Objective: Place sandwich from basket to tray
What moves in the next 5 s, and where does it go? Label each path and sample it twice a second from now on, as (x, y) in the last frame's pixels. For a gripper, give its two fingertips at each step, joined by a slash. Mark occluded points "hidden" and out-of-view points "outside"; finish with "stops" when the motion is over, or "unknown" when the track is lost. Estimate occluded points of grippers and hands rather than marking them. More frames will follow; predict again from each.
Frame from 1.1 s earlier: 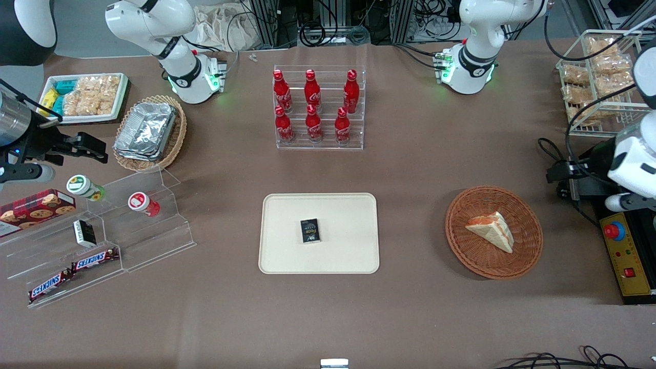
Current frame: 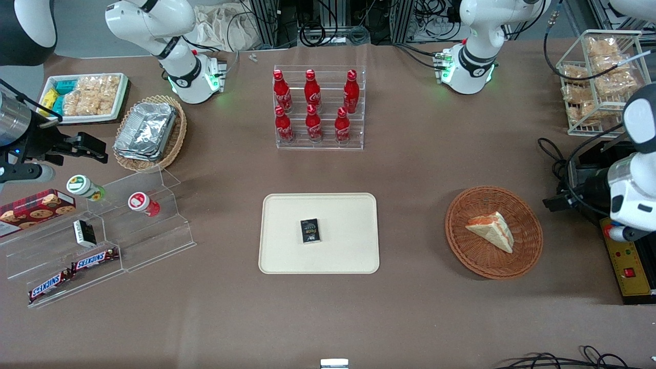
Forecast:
wrapped triangular sandwich: (492, 231) (492, 231) (492, 231) (492, 231) (492, 231) (471, 229) (446, 227) (420, 224) hidden hidden hidden
right gripper: (582, 193)/(580, 209) (549, 211)/(546, 227) (519, 226)/(513, 242) (505, 226)/(496, 243) (500, 223)/(490, 241) (477, 220)/(468, 237) (450, 218)/(443, 232) (423, 215)/(417, 227) (391, 224)/(381, 230) (371, 230)/(359, 232) (369, 232)/(356, 233)

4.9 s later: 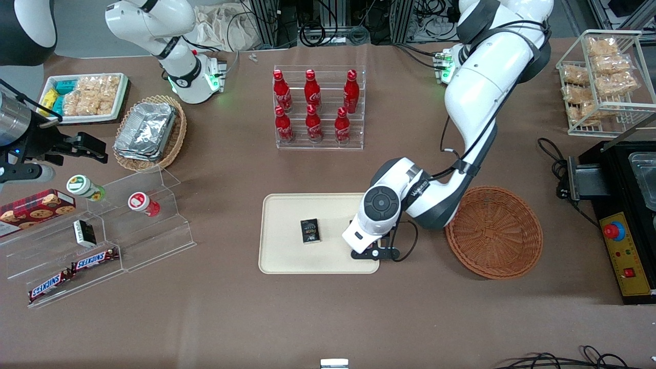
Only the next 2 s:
right gripper: (369, 232)/(357, 233) (373, 233)/(358, 233) (431, 223)/(417, 225) (489, 214)/(476, 218) (523, 208)/(509, 213)

